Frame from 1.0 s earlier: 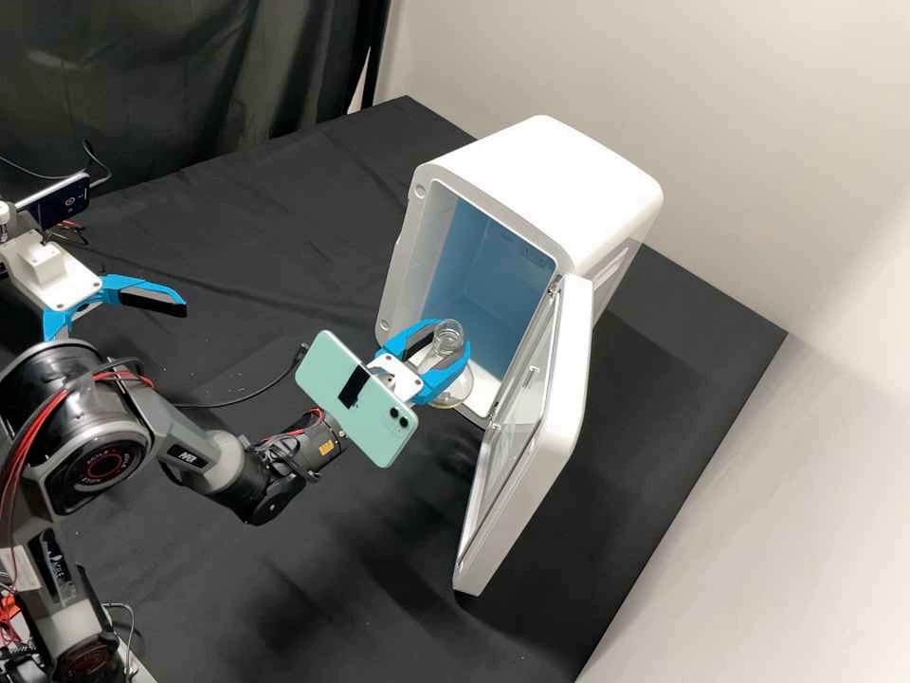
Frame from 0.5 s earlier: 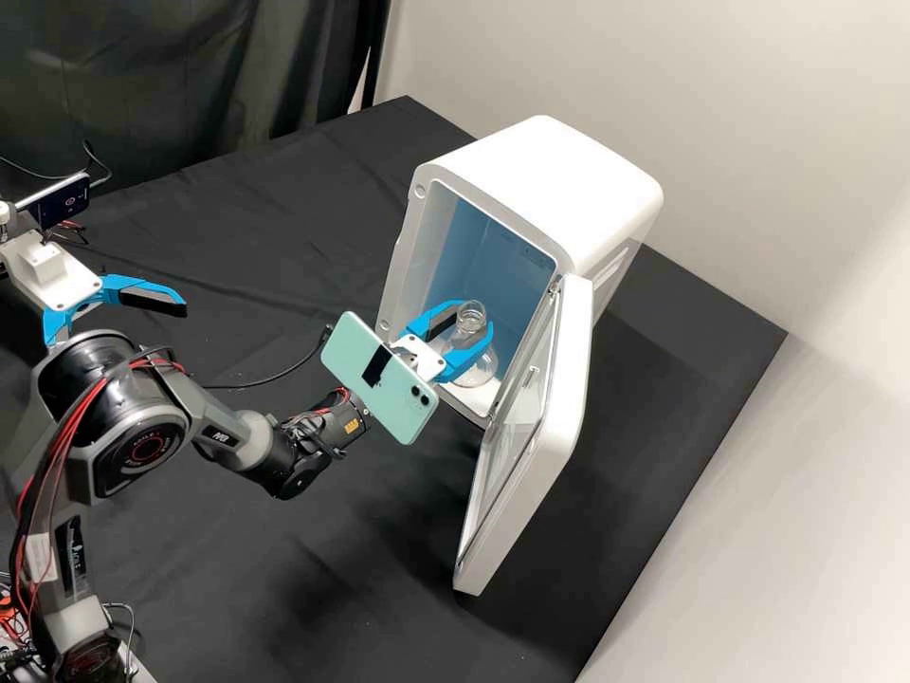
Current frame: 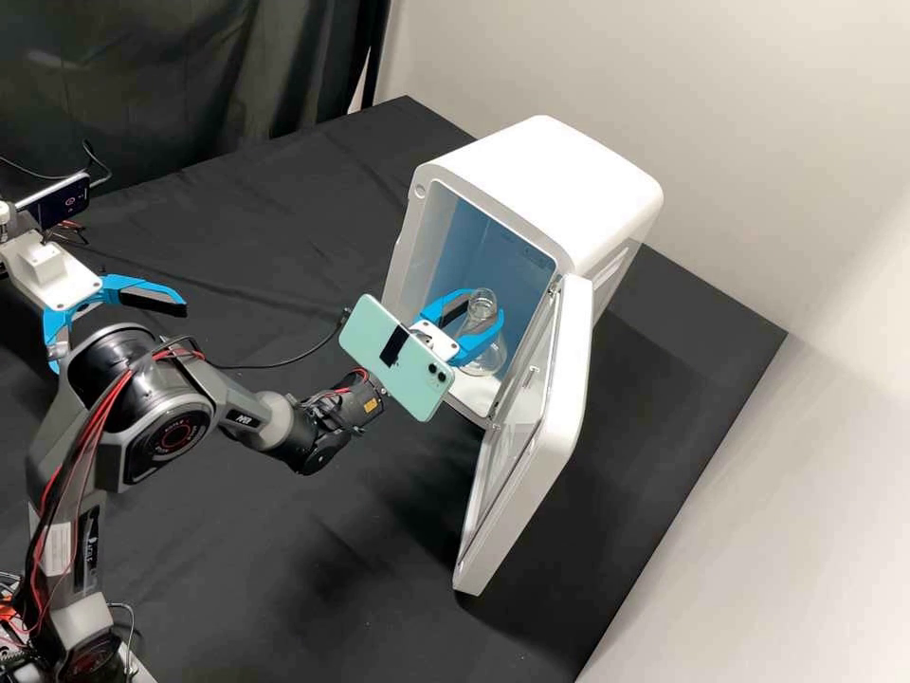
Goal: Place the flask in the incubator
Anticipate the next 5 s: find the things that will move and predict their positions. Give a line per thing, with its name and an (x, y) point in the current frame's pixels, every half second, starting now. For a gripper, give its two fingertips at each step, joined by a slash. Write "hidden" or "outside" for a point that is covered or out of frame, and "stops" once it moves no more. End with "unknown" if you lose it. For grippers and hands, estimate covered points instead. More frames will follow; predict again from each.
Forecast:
clear glass flask: (479, 337) (490, 328) (498, 323) (503, 323) (505, 327) (507, 329) (508, 331) (509, 333) (503, 339) stops
right gripper: (476, 292)/(502, 312) (488, 283)/(513, 303) (499, 279)/(523, 297) (504, 279)/(526, 297) (506, 282)/(527, 301) (508, 284)/(529, 302) (510, 285)/(531, 304) (510, 288)/(531, 306) (502, 295)/(525, 313) stops

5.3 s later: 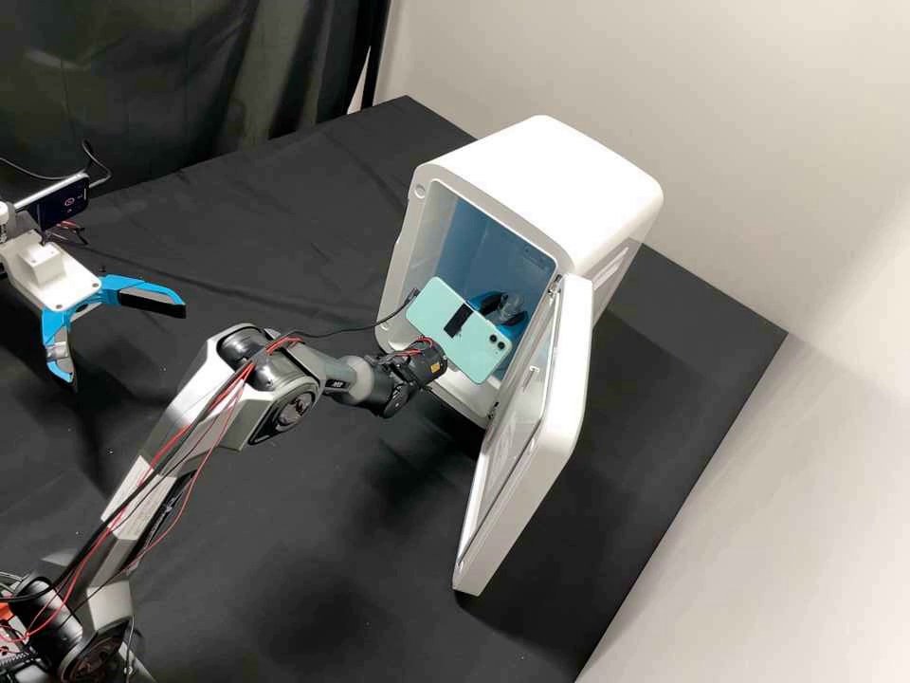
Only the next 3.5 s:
right gripper: (502, 295)/(525, 313) (502, 295)/(525, 313) (502, 294)/(525, 314) (499, 290)/(529, 319) (489, 285)/(533, 326) (477, 279)/(538, 333) (471, 276)/(539, 336) (468, 275)/(537, 336)

